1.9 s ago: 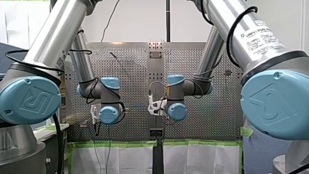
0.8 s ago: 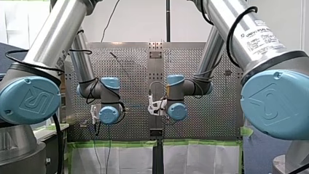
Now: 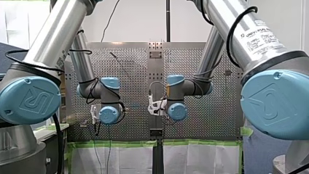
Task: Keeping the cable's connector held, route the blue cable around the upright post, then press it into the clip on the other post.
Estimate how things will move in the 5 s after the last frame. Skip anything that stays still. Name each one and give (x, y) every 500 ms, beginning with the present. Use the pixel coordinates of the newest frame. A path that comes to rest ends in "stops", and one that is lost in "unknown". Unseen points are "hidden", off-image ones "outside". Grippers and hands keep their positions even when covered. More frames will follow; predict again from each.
thin blue cable: (110, 135) (110, 135) (109, 135) (109, 137) (108, 134) (108, 127) (107, 118) (107, 109) (106, 102) (103, 98) (102, 99)
robot's left gripper: (121, 106) (121, 106) (122, 108) (121, 108) (120, 104) (118, 96) (115, 78) (113, 58) (111, 36) (109, 29) (106, 35)
robot's right gripper: (166, 103) (166, 103) (164, 104) (165, 120) (167, 117) (161, 97) (156, 70) (154, 57) (151, 53) (151, 41) (149, 44)

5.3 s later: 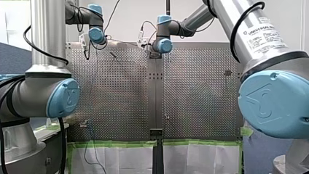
thin blue cable: (101, 100) (101, 102) (101, 103) (101, 106) (105, 110) (110, 114) (112, 116) (111, 108) (111, 109) stops
robot's left gripper: (104, 40) (98, 43) (105, 45) (106, 53) (109, 60) (112, 71) (109, 73) stops
robot's right gripper: (148, 45) (147, 50) (148, 53) (148, 56) (148, 60) (148, 66) (147, 78) (148, 95) (151, 109) (151, 116) (152, 129)

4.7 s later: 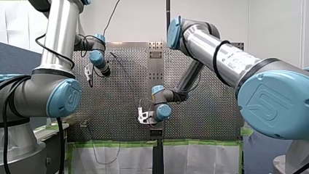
thin blue cable: (113, 109) (113, 109) (116, 107) (117, 106) (118, 105) (119, 105) (120, 104) stops
robot's left gripper: (109, 73) (109, 73) (109, 73) (109, 73) (110, 73) (110, 73) (110, 73) (109, 73) (109, 74) (107, 78) (106, 82)
robot's right gripper: (151, 121) (154, 136) (158, 146) (165, 148) (173, 151) (181, 157) (183, 151) (186, 143) (187, 140) stops

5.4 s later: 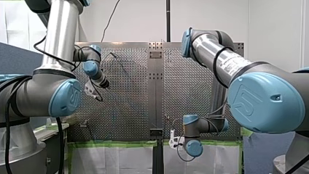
robot's left gripper: (108, 85) (108, 88) (107, 91) (107, 95) (105, 100) (107, 100) (107, 97) (101, 87) (97, 77) (98, 63) (99, 51)

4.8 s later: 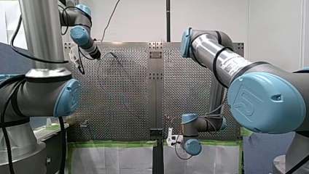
robot's left gripper: (99, 54) (101, 49) (104, 47) (106, 49) (108, 45) (109, 48) (106, 48) (104, 47) (112, 45) (121, 48) (131, 56)

